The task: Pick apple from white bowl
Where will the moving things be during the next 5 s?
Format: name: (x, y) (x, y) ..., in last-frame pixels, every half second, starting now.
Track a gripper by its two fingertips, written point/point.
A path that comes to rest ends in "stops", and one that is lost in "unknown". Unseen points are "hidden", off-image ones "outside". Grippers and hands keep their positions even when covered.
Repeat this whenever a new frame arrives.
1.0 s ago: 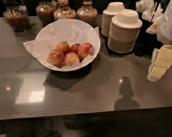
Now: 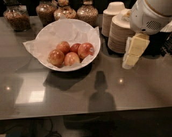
robot gripper: (127, 67)/(123, 18) (116, 62)/(111, 13) (113, 61)/(108, 10) (97, 59)/(100, 14) (88, 53)/(92, 19) (83, 49)/(88, 23) (81, 54)/(87, 22) (78, 56)/(84, 26) (77, 58)/(84, 31) (80, 60)/(86, 34) (80, 61)/(88, 38)

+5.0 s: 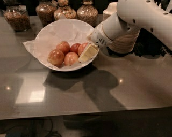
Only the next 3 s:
red apple with sticker: (86, 51) (86, 51) (86, 51) (86, 52) (85, 52) (85, 46) (82, 37)
robot gripper: (80, 61)/(88, 38) (80, 61)/(87, 41) (81, 60)/(87, 44) (81, 60)/(87, 44) (81, 60)/(87, 45) (80, 55)/(86, 40) (78, 47)/(84, 31)

